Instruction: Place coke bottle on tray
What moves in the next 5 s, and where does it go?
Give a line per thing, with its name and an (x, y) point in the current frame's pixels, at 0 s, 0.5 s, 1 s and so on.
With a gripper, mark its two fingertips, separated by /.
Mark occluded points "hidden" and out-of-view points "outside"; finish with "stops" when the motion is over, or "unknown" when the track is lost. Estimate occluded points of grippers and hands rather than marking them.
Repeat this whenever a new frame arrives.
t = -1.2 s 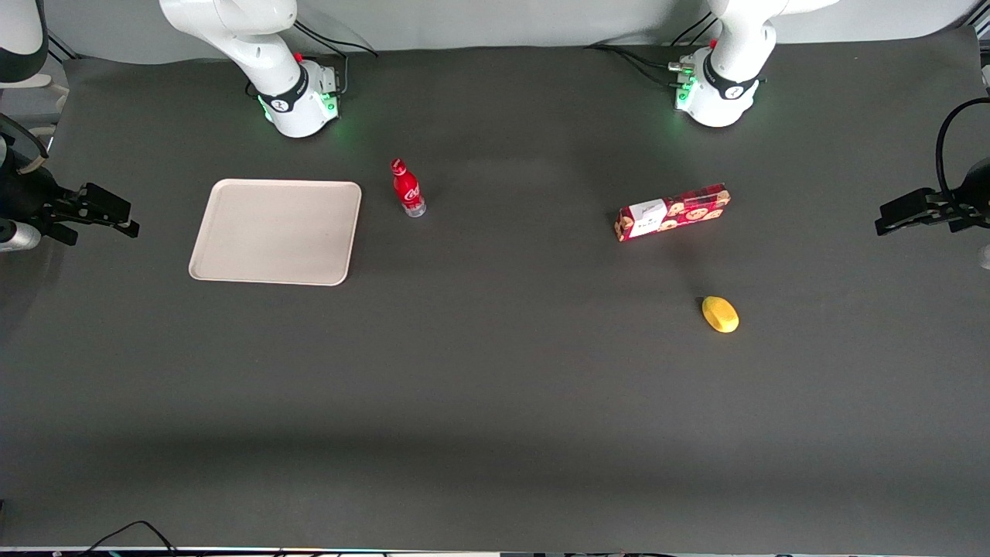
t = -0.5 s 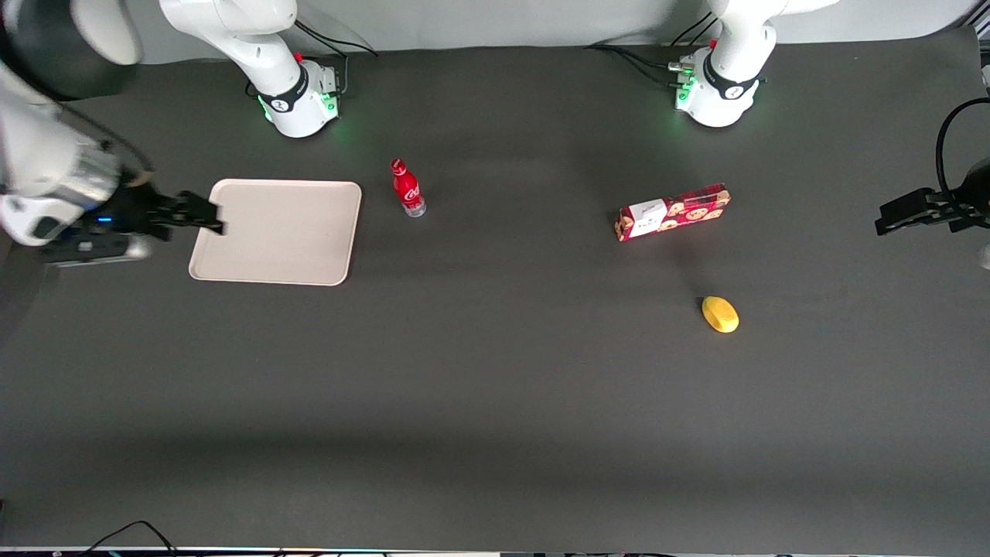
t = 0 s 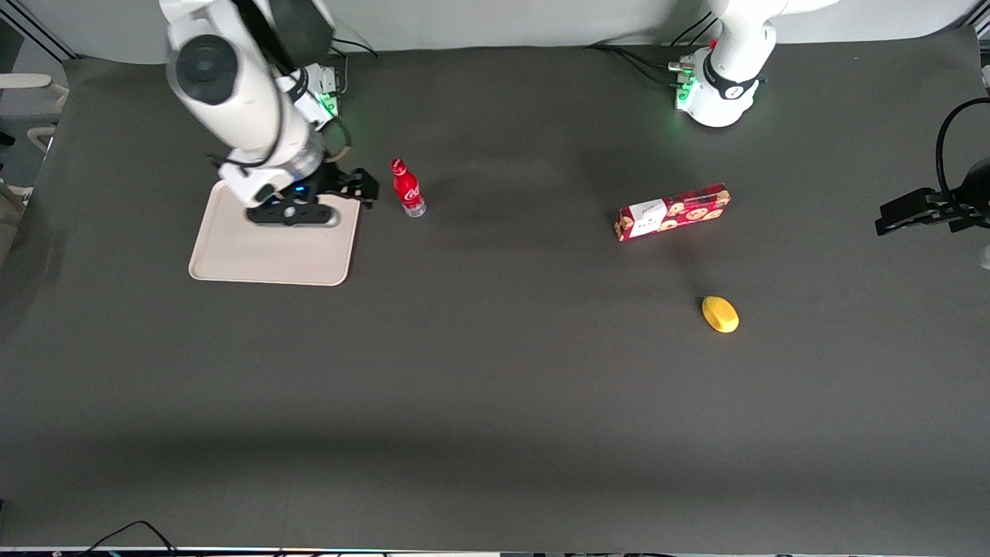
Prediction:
red coke bottle: (408, 189) (408, 189) (408, 189) (408, 189) (407, 189) (404, 192) (378, 199) (295, 197) (187, 203) (159, 228) (174, 235)
gripper: (321, 203)/(370, 204) (362, 181)/(407, 185) (379, 169)/(422, 172) (381, 165)/(423, 168) (392, 168)/(412, 169) (393, 171)/(407, 172) (376, 177)/(392, 179) (274, 161)/(293, 164) (129, 162)/(150, 163) (125, 211)/(143, 211) (143, 216)/(158, 215)

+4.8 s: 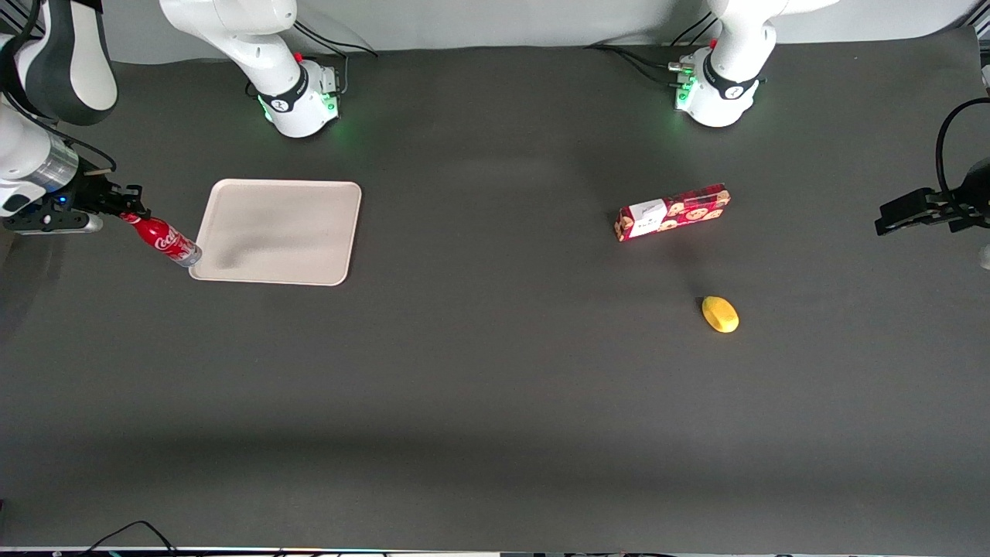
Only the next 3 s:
red coke bottle: (164, 238) (185, 232) (195, 227) stops
gripper: (131, 217)/(147, 217) (160, 214)/(174, 213) (164, 210)/(178, 208) (142, 212)/(183, 208) (69, 221)/(120, 218) (82, 254)/(143, 247) (85, 256)/(144, 249)

